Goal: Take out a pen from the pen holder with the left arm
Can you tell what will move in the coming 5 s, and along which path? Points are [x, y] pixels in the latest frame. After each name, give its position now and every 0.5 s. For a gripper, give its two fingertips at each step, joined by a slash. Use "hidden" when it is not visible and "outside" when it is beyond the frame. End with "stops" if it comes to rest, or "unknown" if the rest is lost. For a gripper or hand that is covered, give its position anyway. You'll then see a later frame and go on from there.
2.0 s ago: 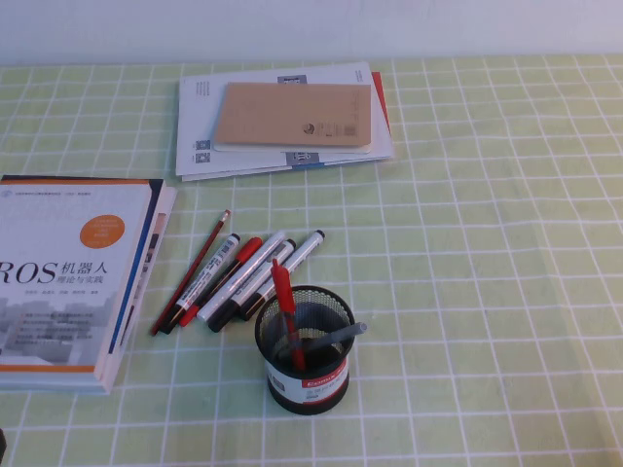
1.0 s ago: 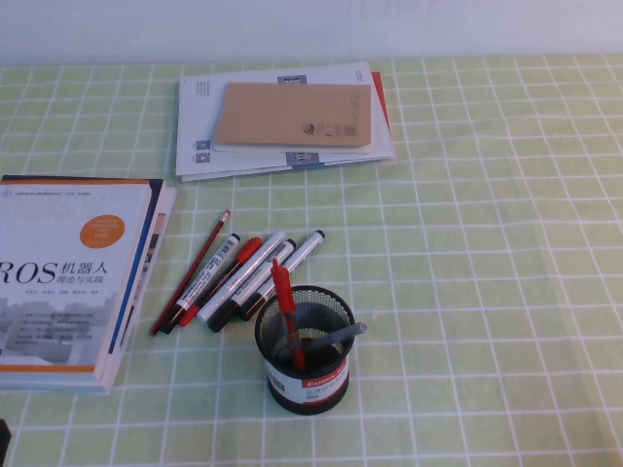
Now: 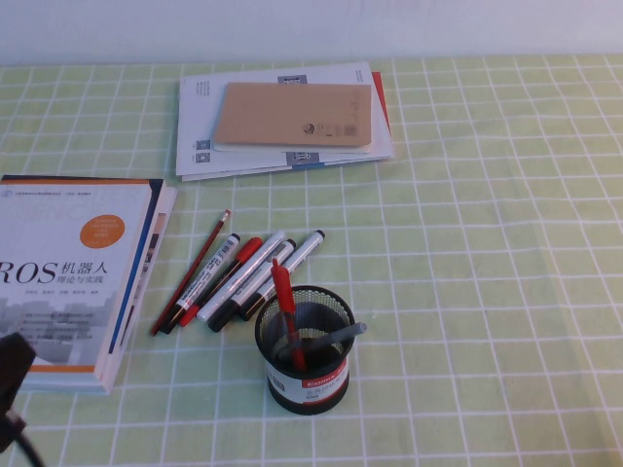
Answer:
red retractable pen: [289, 322] [289, 322] [289, 322] [290, 322] [294, 321] [306, 324] [311, 323] [299, 306] [251, 224] [220, 186] [211, 203]
black mesh pen holder: [306, 349] [306, 349] [306, 349] [306, 349] [311, 346] [326, 345] [330, 342] [321, 338] [311, 336] stops
grey capped pen: [323, 341] [323, 341] [323, 341] [323, 341] [327, 337] [341, 328] [345, 325] [329, 331] [314, 338] stops
robot's left gripper: [17, 350]/[17, 350] [147, 271]/[147, 271] [252, 289]/[252, 289] [267, 263]/[313, 275] [281, 272]/[324, 284] [281, 277]/[315, 286] [296, 282]/[304, 284] [303, 269]/[307, 271] [270, 222]/[275, 224] [239, 120]/[243, 123] [250, 177]/[254, 179]

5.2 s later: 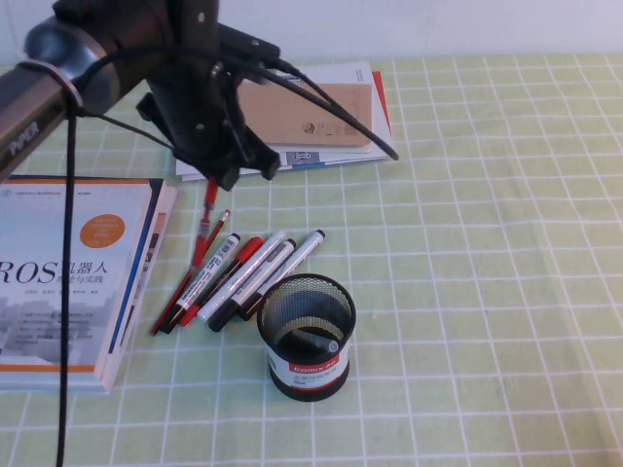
red retractable pen: [207, 210] [183, 211] [187, 227] [207, 241] [216, 246] stops
robot's left gripper: [223, 178]/[227, 180] [191, 192]/[194, 194] [204, 202]/[208, 204] [201, 219]/[212, 225] [183, 175]/[206, 186] [153, 122]/[153, 122] [48, 251]/[48, 251] outside outside outside outside

